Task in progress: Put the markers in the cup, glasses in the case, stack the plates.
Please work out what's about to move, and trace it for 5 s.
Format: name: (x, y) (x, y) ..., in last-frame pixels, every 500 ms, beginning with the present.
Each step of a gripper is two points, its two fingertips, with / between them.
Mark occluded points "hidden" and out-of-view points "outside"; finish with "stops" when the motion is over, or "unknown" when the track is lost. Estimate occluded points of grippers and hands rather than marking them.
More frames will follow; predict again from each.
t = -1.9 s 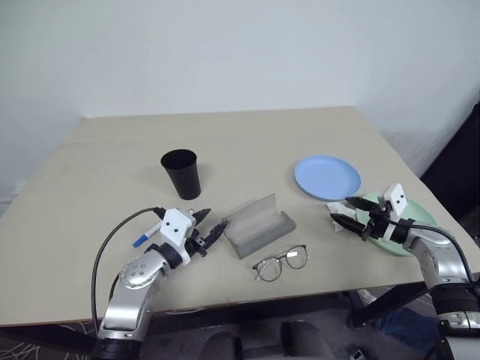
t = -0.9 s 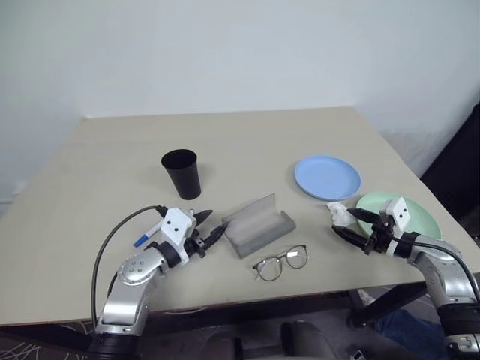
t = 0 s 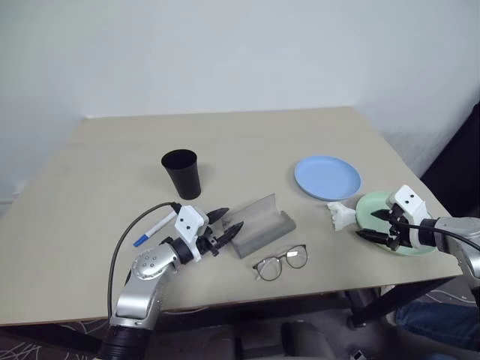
green plate: (398, 223) (397, 221) (389, 211) (406, 175) (341, 161) (334, 169) (328, 175) stops
crumpled white tissue: (342, 215) (342, 215) (342, 215) (342, 215) (342, 215) (342, 215) (342, 215) (342, 214) (341, 213) (342, 200) (341, 188)
left gripper: (229, 209)/(244, 222) (234, 210)/(248, 223) (234, 210)/(248, 223) (234, 210)/(248, 223) (235, 205)/(250, 219) (234, 205)/(249, 219) (234, 205)/(248, 219) (241, 207)/(255, 221) (248, 208)/(261, 223) stops
right gripper: (371, 214)/(355, 232) (368, 222)/(355, 236) (369, 215)/(365, 221) (375, 183)/(372, 188) (329, 176)/(325, 181) (327, 172)/(321, 182) (329, 174)/(324, 188) (339, 192)/(334, 203) (348, 211)/(344, 218) (348, 197)/(341, 204) (347, 180)/(337, 190)

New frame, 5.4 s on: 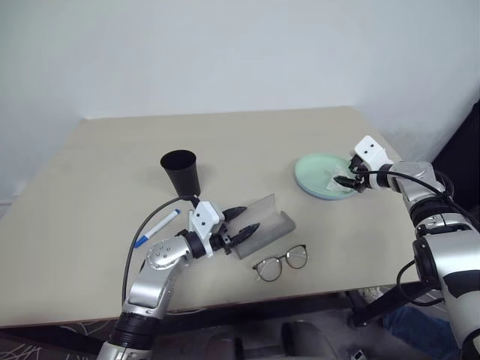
eyeglasses: (281, 263) (281, 263) (281, 263) (281, 263) (281, 263) (283, 263) (285, 263) (293, 240) (282, 204) (267, 208) (262, 223)
left gripper: (247, 208)/(260, 223) (261, 215)/(270, 234) (274, 224)/(277, 244) (283, 238)/(281, 258) (283, 250)/(281, 268) (285, 253)/(283, 265) (286, 255)/(285, 261) (294, 234)/(293, 237) (282, 198)/(281, 202) (267, 203)/(266, 206) (262, 218)/(261, 222)
right gripper: (347, 166)/(333, 178) (333, 180)/(324, 199) (324, 200)/(318, 222) (327, 199)/(318, 220) (329, 201)/(319, 221) (330, 202)/(319, 222) (330, 202)/(319, 223) (330, 203)/(320, 223) (330, 203)/(320, 223) (328, 201)/(318, 221) (327, 201)/(317, 220)

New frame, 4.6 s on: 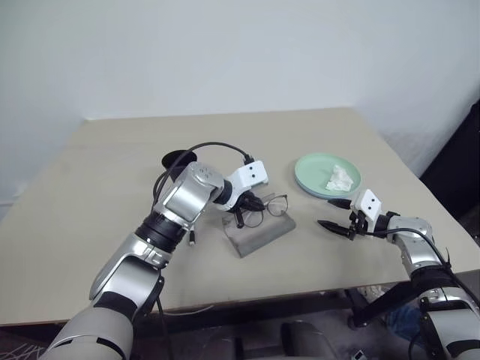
eyeglasses: (265, 211) (261, 226) (261, 228) (262, 231) (262, 233) hidden hidden hidden hidden hidden hidden
gray glasses case: (258, 227) (258, 227) (259, 228) (260, 229) (260, 230) (263, 234) (265, 237) stops
left gripper: (265, 205)/(263, 209) (262, 221)/(260, 225) (264, 210)/(265, 217) (266, 199)/(269, 209) (260, 185)/(263, 191) (258, 206)/(259, 210) (255, 226)/(256, 229) (257, 233)/(257, 237) (245, 229)/(247, 233) (211, 220)/(218, 222) (180, 212)/(198, 214)
right gripper: (327, 201)/(317, 220) (327, 201)/(317, 220) (326, 200)/(316, 220) (325, 199)/(315, 219) (324, 198)/(313, 219) (321, 204)/(313, 225) (319, 210)/(313, 231) stops

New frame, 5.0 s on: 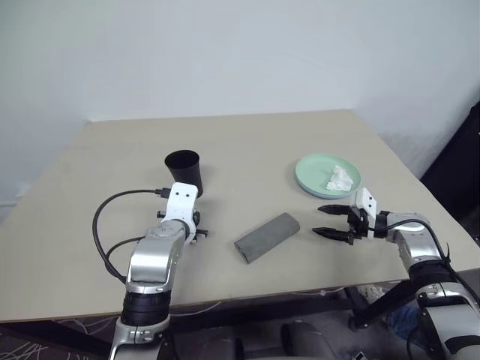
white marker with black cap: (192, 227) (192, 227) (192, 227) (193, 226) (217, 177) (188, 132) hidden hidden hidden hidden hidden
left gripper: (180, 212)/(198, 214) (180, 214)/(210, 216) (187, 213)/(207, 214) (192, 211)/(200, 212) (222, 163)/(227, 165) (188, 114)/(194, 115) (178, 110)/(197, 117) (189, 114)/(208, 123) (189, 142)/(203, 154) (174, 179)/(188, 190) (167, 203)/(179, 212)

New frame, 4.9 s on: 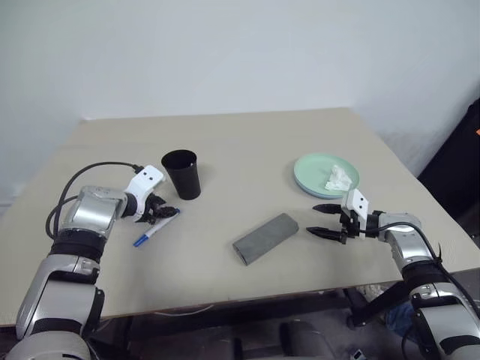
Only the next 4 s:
white marker with blue cap: (157, 228) (156, 227) (155, 225) (198, 173) (194, 134) (182, 152) (181, 172) stops
left gripper: (166, 202)/(179, 211) (171, 209)/(178, 215) (174, 211)/(179, 214) (212, 153)/(216, 157) (198, 108)/(204, 112) (173, 97)/(190, 103) (177, 117)/(200, 126) (198, 161)/(216, 173) (211, 185)/(226, 199)
right gripper: (312, 208)/(306, 228) (311, 207)/(305, 227) (311, 206)/(305, 227) (311, 204)/(306, 225) (312, 201)/(306, 222) (313, 200)/(307, 221) (315, 198)/(309, 219) (320, 196)/(313, 216) (329, 194)/(319, 213)

